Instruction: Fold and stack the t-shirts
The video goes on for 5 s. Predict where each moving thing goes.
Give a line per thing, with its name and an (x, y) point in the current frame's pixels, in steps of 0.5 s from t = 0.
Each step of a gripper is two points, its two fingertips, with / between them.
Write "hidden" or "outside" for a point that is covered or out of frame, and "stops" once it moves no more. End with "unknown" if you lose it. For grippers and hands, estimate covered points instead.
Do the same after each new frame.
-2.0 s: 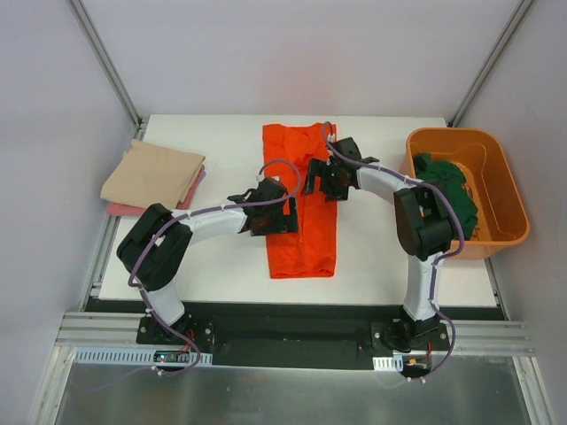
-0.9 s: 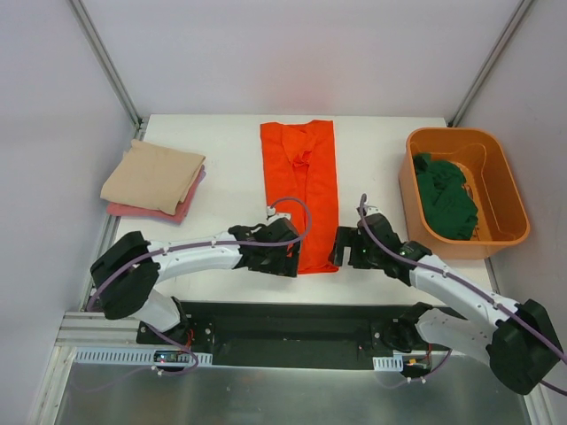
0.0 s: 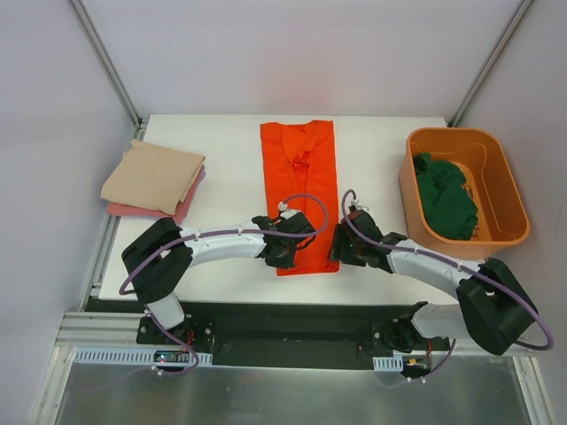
orange t-shirt: (302, 197) (302, 197) (294, 203) (289, 206) (288, 207) (288, 207) (288, 207) (289, 218) (290, 225) (290, 200) (292, 189)
robot's left gripper: (284, 266)/(285, 266) (281, 262)/(281, 262) (262, 276)/(262, 276) (247, 285)/(255, 284) (241, 284)/(260, 282) (255, 280)/(258, 279) (259, 279)/(259, 279) (256, 289)/(257, 289) (258, 293)/(258, 293) (264, 232)/(264, 232) (259, 196)/(260, 196)
robot's right gripper: (329, 256)/(344, 258) (335, 259)/(335, 259) (334, 261)/(334, 261) (328, 263)/(328, 263) (322, 268)/(330, 269) (316, 273)/(334, 271) (317, 271)/(337, 268) (323, 285)/(323, 285) (321, 293)/(321, 293) (324, 233)/(324, 233) (323, 196)/(323, 196)

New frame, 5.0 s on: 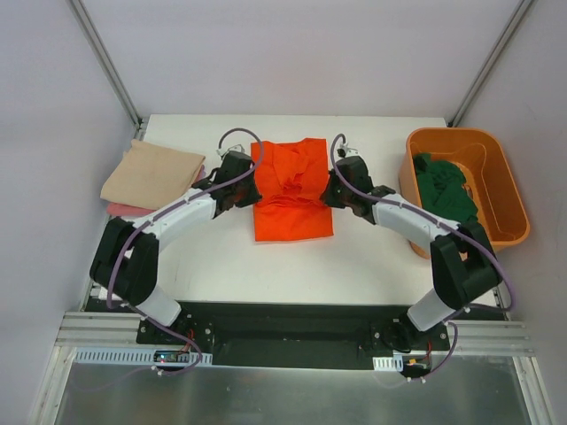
orange t-shirt: (291, 189) (293, 185) (293, 185) (291, 189) (299, 215) (302, 224) (302, 224) (301, 225) (302, 232) (296, 241) (294, 243)
robot's left gripper: (259, 197)/(260, 197) (253, 187)/(269, 183) (269, 201)/(291, 200) (275, 233)/(297, 230) (259, 260)/(281, 259) (243, 264)/(263, 261) (256, 270)/(260, 269) (258, 271)/(258, 271) (256, 265)/(256, 265) (248, 244)/(248, 244) (257, 213)/(257, 213)
robot's right gripper: (323, 197)/(323, 197) (318, 184)/(331, 186) (307, 193)/(331, 192) (304, 215)/(326, 220) (303, 253)/(325, 255) (323, 266)/(347, 264) (321, 277)/(344, 277) (324, 279)/(335, 279) (324, 287)/(324, 287) (319, 284)/(319, 284) (332, 254)/(332, 254)

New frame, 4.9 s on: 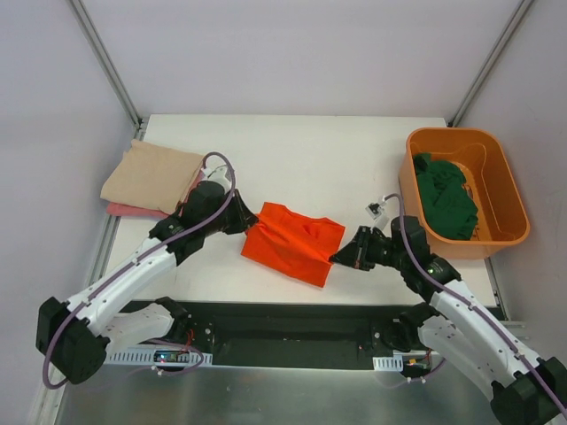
orange t-shirt: (293, 243) (296, 237) (299, 231) (297, 221) (297, 221) (297, 218) stops
robot's left gripper: (256, 218)/(257, 218) (267, 200)/(267, 199) (275, 196)/(275, 196) (268, 192)/(274, 189) (264, 186)/(286, 179) (264, 232)/(288, 227) (261, 234)/(284, 228) (255, 203)/(278, 197) (264, 190)/(276, 187) (269, 185)/(272, 184) (272, 185)/(272, 185)
robot's right gripper: (330, 258)/(330, 258) (342, 238)/(342, 238) (347, 224)/(347, 224) (341, 204)/(343, 205) (328, 192)/(348, 201) (298, 198)/(318, 205) (296, 192)/(316, 197) (302, 201)/(323, 199) (322, 203)/(346, 205) (325, 191)/(346, 195) (327, 190)/(335, 192)

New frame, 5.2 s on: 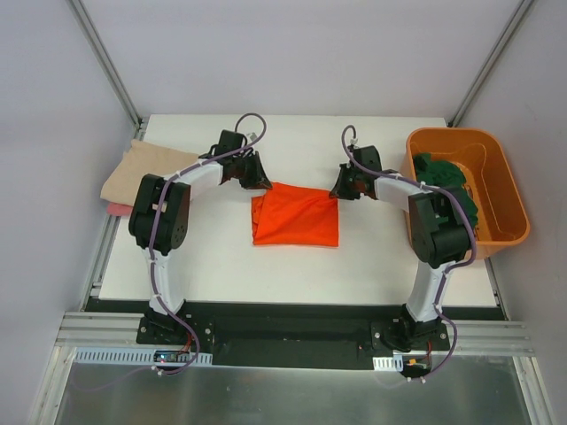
orange t-shirt: (296, 215) (294, 217) (292, 218) (291, 217) (291, 216) (291, 216) (290, 216) (289, 214) (279, 213) (241, 201) (202, 183)
robot's left gripper: (272, 185)/(272, 185) (264, 186)/(264, 186) (252, 192)/(253, 192) (249, 194)/(254, 192) (224, 182)/(249, 172) (234, 221)/(259, 211) (246, 217)/(263, 213) (255, 215)/(258, 214) (246, 205)/(247, 206) (215, 170)/(215, 171) (176, 149)/(177, 149)
robot's right gripper: (331, 195)/(331, 195) (329, 183)/(329, 183) (322, 186)/(322, 186) (317, 185)/(326, 187) (334, 174)/(360, 174) (370, 214)/(399, 217) (376, 218)/(405, 225) (380, 217)/(410, 224) (386, 218)/(417, 226) (388, 221)/(420, 227) (386, 223)/(417, 229)

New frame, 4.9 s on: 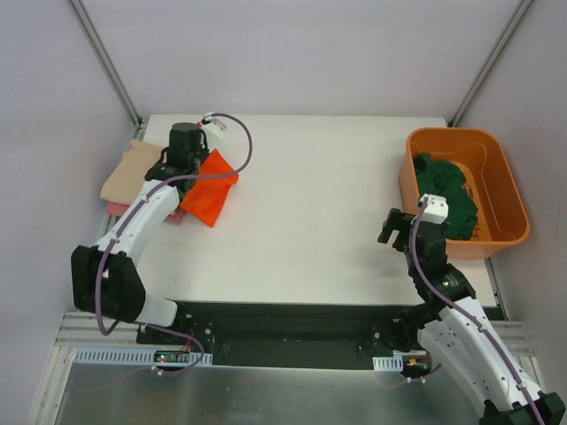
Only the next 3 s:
orange t-shirt: (206, 186) (189, 171) (176, 160) (169, 170) (158, 167) (154, 171) (153, 171)
robot's left gripper: (183, 155)/(184, 155) (172, 141)/(173, 142) (160, 129)/(161, 129) (149, 139)/(149, 139) (131, 141)/(132, 141) (114, 132)/(149, 137) (222, 173)/(251, 180)

